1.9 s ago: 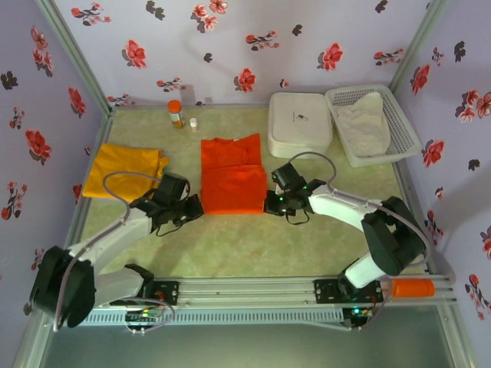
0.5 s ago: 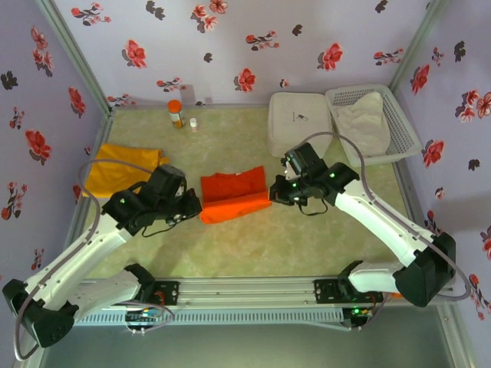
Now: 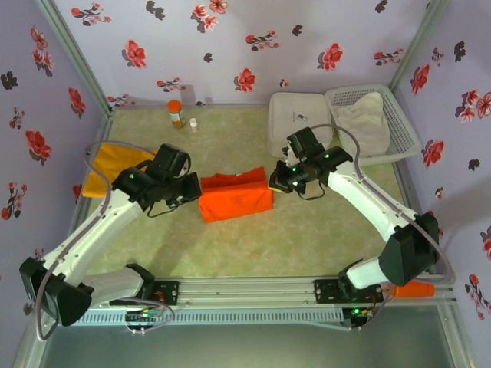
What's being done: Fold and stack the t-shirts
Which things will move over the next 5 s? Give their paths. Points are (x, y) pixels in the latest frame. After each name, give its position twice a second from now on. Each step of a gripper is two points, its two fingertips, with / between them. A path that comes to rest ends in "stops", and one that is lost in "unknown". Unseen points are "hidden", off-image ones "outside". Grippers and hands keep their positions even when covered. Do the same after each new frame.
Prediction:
orange t-shirt: (236, 195) (235, 194) (235, 187) (232, 180) (230, 177) (230, 177) (230, 177) (230, 177) (230, 176) stops
robot's left gripper: (198, 192)/(198, 192) (195, 182)/(195, 182) (196, 174)/(196, 174) (194, 167)/(194, 167) (187, 159)/(195, 156) (185, 171)/(194, 167) (206, 188)/(216, 183) (218, 182)/(228, 177) (221, 181)/(230, 176) (218, 176)/(226, 171) (215, 165)/(225, 161)
robot's right gripper: (271, 186)/(271, 186) (266, 176)/(266, 176) (263, 162)/(263, 162) (258, 155)/(258, 155) (247, 142)/(260, 149) (256, 163)/(271, 168) (239, 167)/(252, 176) (234, 162)/(244, 174) (237, 162)/(247, 174) (241, 167)/(250, 178) (242, 161)/(251, 173)

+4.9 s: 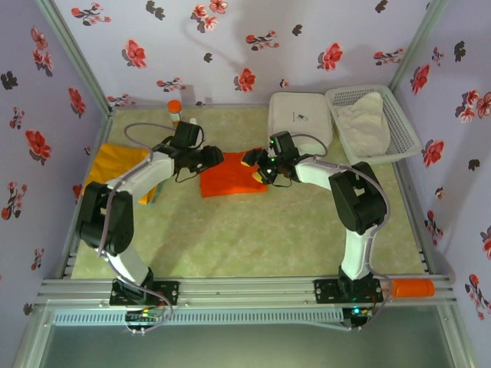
orange t-shirt: (232, 173) (233, 173) (236, 172) (237, 172) (238, 172) (238, 172) (238, 172) (238, 172) (235, 172) (229, 176) (197, 175)
robot's left gripper: (213, 164)/(222, 160) (226, 190)/(234, 185) (213, 190)/(221, 185) (192, 180)/(204, 173) (193, 176)/(208, 171) (202, 178)/(218, 174) (204, 178)/(217, 174) (210, 175)/(218, 173) (212, 174)/(215, 174) (209, 171)/(210, 171) (181, 165)/(182, 165)
robot's right gripper: (243, 163)/(253, 175) (235, 166)/(244, 178) (241, 173)/(249, 186) (243, 171)/(252, 183) (252, 161)/(267, 175) (274, 173)/(295, 185) (279, 178)/(300, 191) (281, 179)/(301, 192) (282, 179)/(302, 192) (282, 182)/(302, 196) (280, 180)/(299, 194)

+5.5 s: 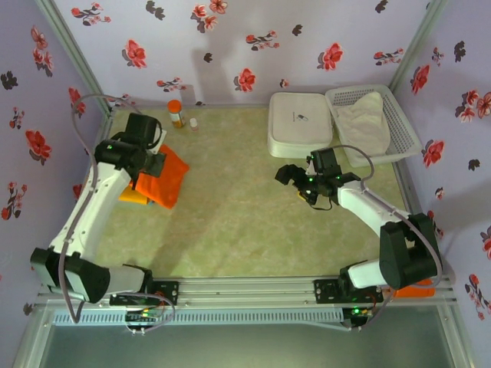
orange t-shirt: (159, 174) (141, 162) (133, 161) (130, 163) (124, 170) (116, 174) stops
robot's left gripper: (149, 161)/(150, 161) (128, 149)/(129, 149) (113, 147)/(114, 147) (111, 146)/(112, 146) (99, 150)/(112, 151) (89, 148)/(120, 148) (127, 154)/(151, 153) (136, 161)/(150, 161) (138, 157)/(161, 158) (134, 156)/(165, 155) (136, 177)/(163, 175)
robot's right gripper: (278, 179)/(296, 193) (277, 179)/(295, 193) (276, 181)/(294, 195) (275, 181)/(292, 195) (274, 182)/(291, 196) (274, 182)/(292, 195) (274, 182)/(292, 195) (277, 184)/(294, 197) (279, 186)/(298, 199) (302, 172)/(327, 179) (323, 180)/(352, 183)

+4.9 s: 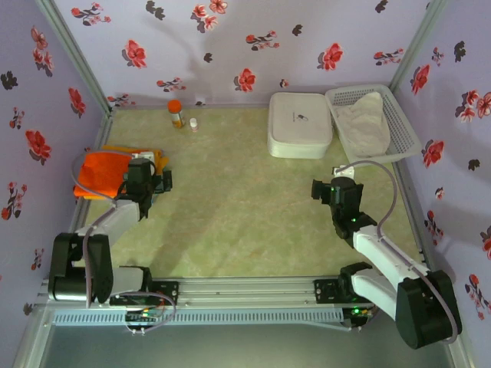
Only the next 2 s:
robot's right gripper: (321, 180)/(349, 183) (332, 177)/(359, 181) (334, 171)/(359, 177) stops

